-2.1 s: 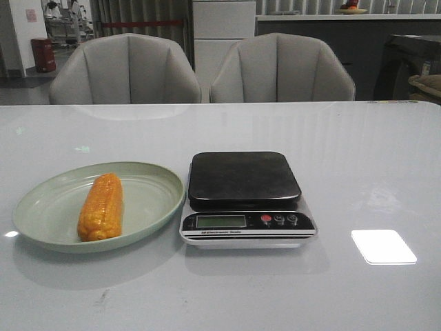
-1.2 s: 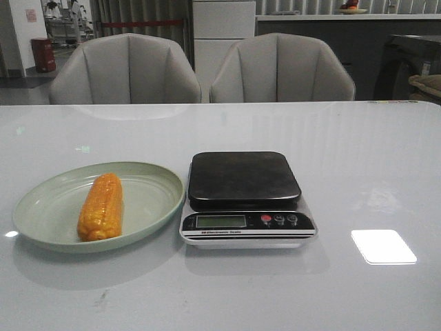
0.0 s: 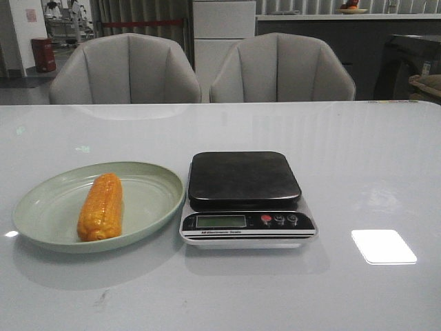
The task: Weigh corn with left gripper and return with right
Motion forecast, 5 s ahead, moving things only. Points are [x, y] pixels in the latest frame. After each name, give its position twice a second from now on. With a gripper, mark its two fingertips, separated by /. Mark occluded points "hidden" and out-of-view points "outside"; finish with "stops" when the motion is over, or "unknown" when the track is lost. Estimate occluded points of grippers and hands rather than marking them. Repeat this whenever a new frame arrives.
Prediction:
orange corn cob: [101, 207] [101, 207] [101, 207] [105, 207] [110, 208] [120, 199] [174, 148] [221, 148] [235, 166] stops
robot's left gripper: outside outside outside [52, 151]/[93, 152] [78, 196]/[122, 197] [115, 222]/[139, 223] [175, 138]/[196, 137] [230, 158]/[255, 157] [226, 157]/[265, 158] [145, 56]/[186, 50] outside

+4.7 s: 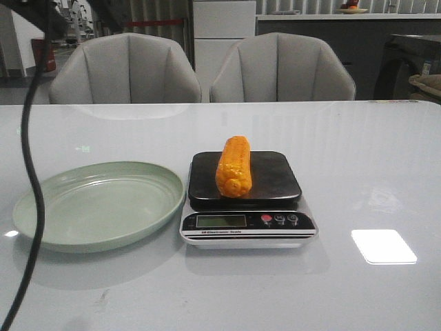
robot's left gripper: [74, 38]/[118, 32] outside outside stops
robot's right gripper: outside outside outside outside outside outside outside outside [314, 61]/[374, 73] [196, 92]/[241, 98] [201, 137]/[244, 136]

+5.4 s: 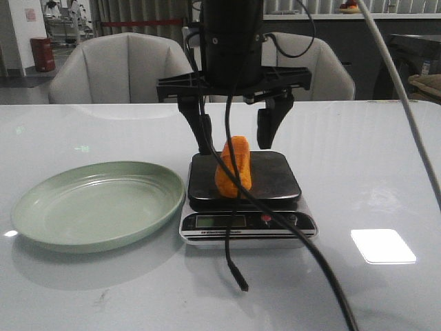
orange corn cob: [234, 167] [230, 168] [133, 165] [98, 197] [92, 207] [91, 207] stops
robot's right gripper: [211, 163]/[259, 160] [209, 187]/[245, 186] [110, 158]/[148, 165] [63, 200]/[117, 208] [147, 67]/[198, 76] [250, 20]/[300, 24] outside outside outside outside outside

